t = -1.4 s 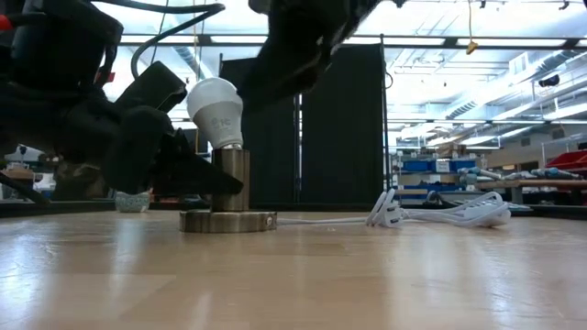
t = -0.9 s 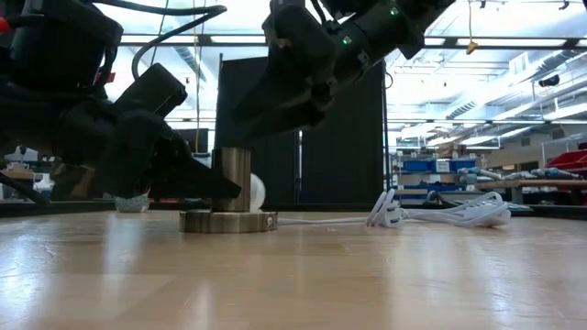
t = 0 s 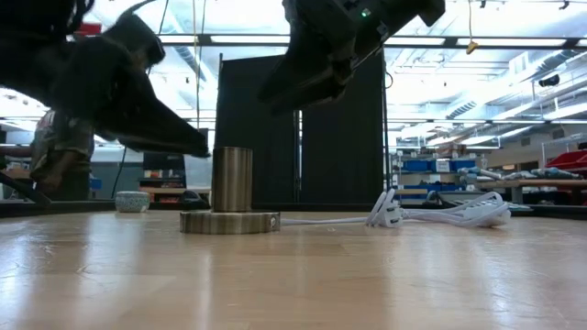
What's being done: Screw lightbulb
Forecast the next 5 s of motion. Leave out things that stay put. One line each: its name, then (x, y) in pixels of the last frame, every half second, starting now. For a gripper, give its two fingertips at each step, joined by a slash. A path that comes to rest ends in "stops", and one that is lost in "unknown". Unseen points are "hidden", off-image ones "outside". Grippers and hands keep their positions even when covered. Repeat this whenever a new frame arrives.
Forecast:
white lightbulb: hidden hidden hidden (271, 198) (263, 198) (245, 197) (232, 197) (231, 197) (233, 197) (249, 184) (277, 137)
robot's left gripper: (206, 161)/(207, 154) (209, 169)/(227, 164) (247, 184)/(265, 184) (257, 197)/(268, 196) (259, 181)/(271, 180) (232, 183)/(254, 180) (214, 196)/(238, 196) (209, 205)/(233, 206) (213, 223)/(235, 226) (226, 221)/(237, 223) (273, 156)/(284, 152)
robot's right gripper: (259, 99)/(270, 113) (262, 94)/(280, 99) (283, 96)/(298, 97) (283, 94)/(298, 96) (282, 95)/(298, 97) (275, 87)/(291, 90) (268, 79)/(284, 84) (267, 77)/(283, 82) (265, 74)/(282, 80) (267, 76)/(283, 80) (317, 49)/(330, 56)

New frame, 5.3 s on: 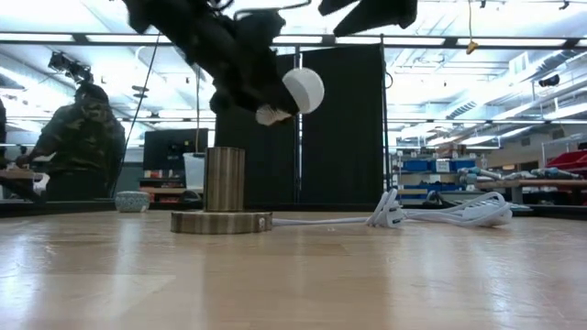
white lightbulb: (293, 95) (258, 44) (220, 36) (212, 52) (225, 64) (227, 87) (226, 107) (221, 111) (216, 110) (211, 109) (210, 109)
brushed metal lamp base: (223, 196) (223, 196) (223, 196) (223, 196) (223, 196) (223, 196) (221, 196) (218, 196) (212, 197) (206, 197) (206, 197)
robot's left gripper: (286, 127)/(295, 119) (257, 86)/(263, 73) (218, 84)/(222, 73) (219, 91)/(222, 81) (240, 108)/(243, 100) (240, 137)/(244, 132) (241, 152)/(245, 149) (239, 155)/(245, 152) (237, 153)/(241, 151) (227, 149)/(231, 152) (226, 148)/(230, 151)
robot's right gripper: (321, 10)/(334, 32) outside/(343, 24) (291, 35)/(316, 66) (249, 73)/(280, 95) (242, 75)/(272, 96) (246, 96)/(276, 113) (246, 104)/(276, 118) (245, 104)/(275, 118) (254, 113)/(281, 124) (270, 94)/(293, 108) (285, 95)/(305, 109)

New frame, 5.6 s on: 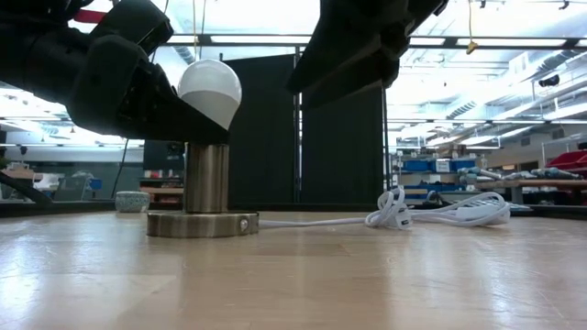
white lightbulb: (209, 109) (208, 108) (202, 103) (204, 102) (205, 104) (205, 107) (206, 110) (206, 110) (210, 110) (222, 113) (234, 116)
brushed metal lamp base: (205, 197) (204, 197) (194, 197) (194, 197) (194, 197) (194, 197) (195, 197) (195, 197) (199, 197) (214, 196) (230, 196)
robot's left gripper: (225, 149)/(230, 152) (224, 148)/(230, 150) (216, 146)/(221, 147) (218, 141)/(221, 142) (215, 140)/(213, 142) (199, 166)/(195, 185) (198, 188)/(193, 205) (196, 196)/(188, 209) (196, 197)/(190, 207) (217, 185)/(217, 191) (219, 193)/(220, 197)
robot's right gripper: (293, 90)/(310, 106) (310, 76)/(324, 95) (292, 8)/(300, 41) (289, 9)/(298, 39) (290, 15)/(299, 43) (291, 13)/(299, 42) (293, 14)/(301, 43) (292, 17)/(301, 46) (294, 20)/(302, 47) (296, 17)/(301, 49) (299, 34)/(304, 61)

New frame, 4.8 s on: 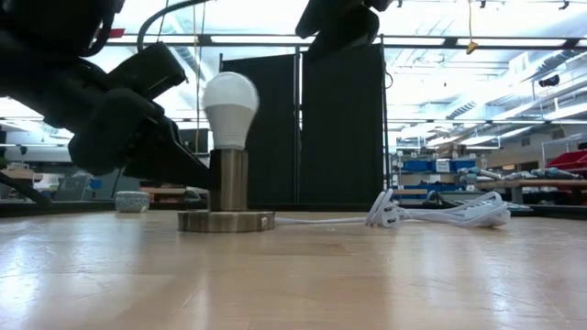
white lightbulb: (230, 116) (239, 116) (245, 116) (251, 117) (257, 117) (263, 117) (269, 117) stops
brushed metal lamp base: (227, 196) (235, 196) (241, 196) (247, 196) (253, 196) (259, 196) (265, 196) (270, 196) stops
robot's left gripper: (217, 192)/(219, 197) (223, 191)/(226, 194) (236, 200)/(240, 204) (239, 194)/(245, 197) (244, 186)/(250, 187) (247, 192)/(254, 194) (256, 192)/(264, 193) (259, 186)/(268, 187) (259, 187)/(268, 186) (261, 182)/(270, 180) (262, 180)/(271, 177)
robot's right gripper: (300, 34)/(305, 61) (286, 60)/(292, 82) (274, 66)/(279, 80) (278, 75)/(279, 89) (261, 80)/(262, 91) (240, 121)/(243, 124) (246, 124)/(246, 130) (263, 132)/(261, 135) (255, 129)/(269, 137) (242, 133)/(265, 139) (245, 134)/(273, 138)

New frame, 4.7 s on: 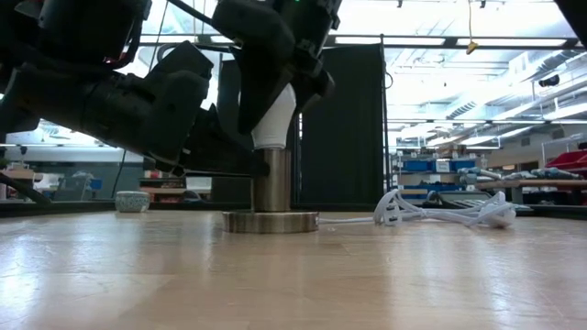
white lightbulb: (269, 115) (272, 115) (275, 115) (275, 115) (275, 115) (277, 115) (278, 115) (278, 115) (282, 114) (297, 114) (300, 113)
brushed metal lamp base: (271, 196) (272, 196) (272, 196) (273, 196) (273, 196) (274, 196) (275, 196) (275, 196) (280, 196) (295, 196) (299, 196)
robot's left gripper: (261, 182)/(270, 180) (262, 179)/(271, 176) (262, 181)/(271, 178) (261, 183)/(270, 181) (261, 183)/(270, 181) (262, 183)/(271, 181) (263, 182)/(271, 179) (263, 179)/(272, 177) (265, 178)/(274, 176) (267, 176)/(276, 175) (275, 180)/(281, 178)
robot's right gripper: (244, 134)/(267, 139) (240, 133)/(273, 138) (246, 132)/(276, 134) (274, 136)/(292, 138) (291, 108)/(294, 114) (287, 84)/(284, 98) (279, 89)/(268, 100) (266, 118)/(257, 122) (253, 98)/(251, 110) (273, 107)/(269, 120) (287, 110)/(277, 120)

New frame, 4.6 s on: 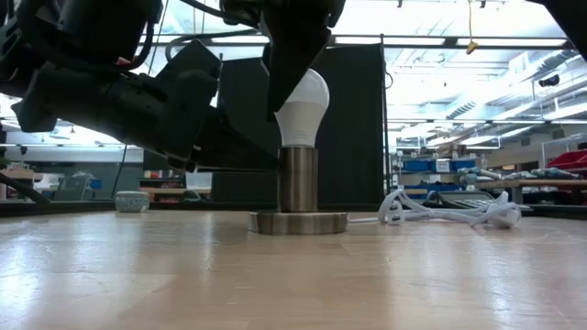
robot's left gripper: (270, 176)/(279, 174) (275, 180)/(281, 178) (277, 183)/(281, 180) (290, 191)/(301, 191) (306, 202)/(322, 205) (307, 204)/(318, 208) stops
robot's right gripper: (273, 107)/(270, 120) (297, 112)/(284, 121) (301, 116)/(284, 121) (299, 117)/(285, 122) (296, 115)/(284, 121) (299, 113)/(286, 122) (317, 117)/(286, 121) (326, 118)/(277, 116) (313, 116)/(265, 111) (314, 130)/(271, 125) (311, 129)/(274, 128)

